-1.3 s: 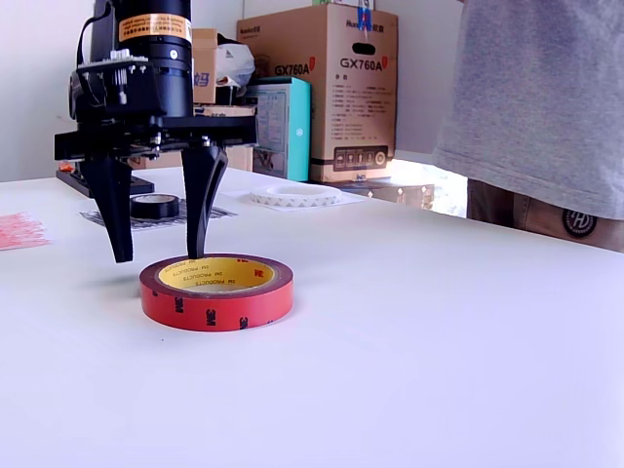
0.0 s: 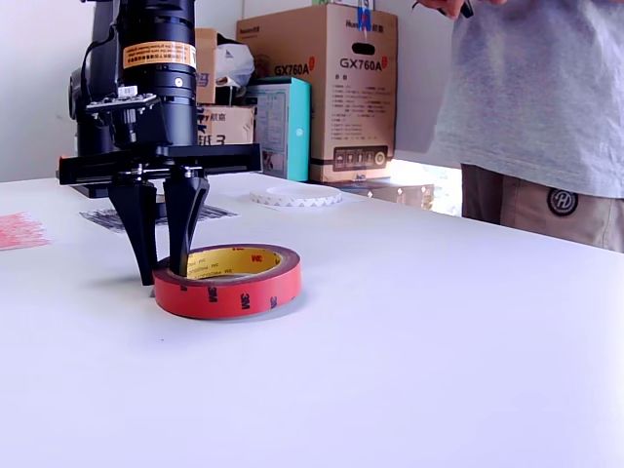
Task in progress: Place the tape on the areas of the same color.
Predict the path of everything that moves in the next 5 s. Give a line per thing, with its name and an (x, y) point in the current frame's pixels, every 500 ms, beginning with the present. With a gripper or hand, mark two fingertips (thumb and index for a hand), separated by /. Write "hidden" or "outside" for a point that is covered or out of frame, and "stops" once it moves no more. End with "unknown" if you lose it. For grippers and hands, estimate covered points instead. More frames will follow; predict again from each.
red tape roll: (227, 280) (201, 189) (51, 114) (10, 154) (10, 183) (6, 201) (7, 209) (10, 214) (11, 216) (11, 222) (10, 223)
black smartphone: (466, 7) (458, 55) (602, 254) (601, 285) stops
black robot gripper: (148, 285)/(178, 281) (122, 194)/(152, 190) (0, 105)/(11, 104) outside outside outside outside outside outside outside outside
human hand on the left: (452, 17)/(433, 6) (442, 17)/(413, 21) (426, 175)/(431, 209) (438, 190)/(424, 203) (441, 203)/(440, 210) (433, 208)/(445, 212) (431, 208)/(444, 212) (436, 204)/(452, 213) (429, 181)/(449, 209) outside outside
human hand on the right: outside (474, 27)/(497, 98) (595, 214)/(622, 200) outside outside (579, 268)/(614, 321) (586, 264)/(621, 318) (575, 249)/(616, 292) (579, 199)/(590, 213) outside (532, 191)/(540, 209)

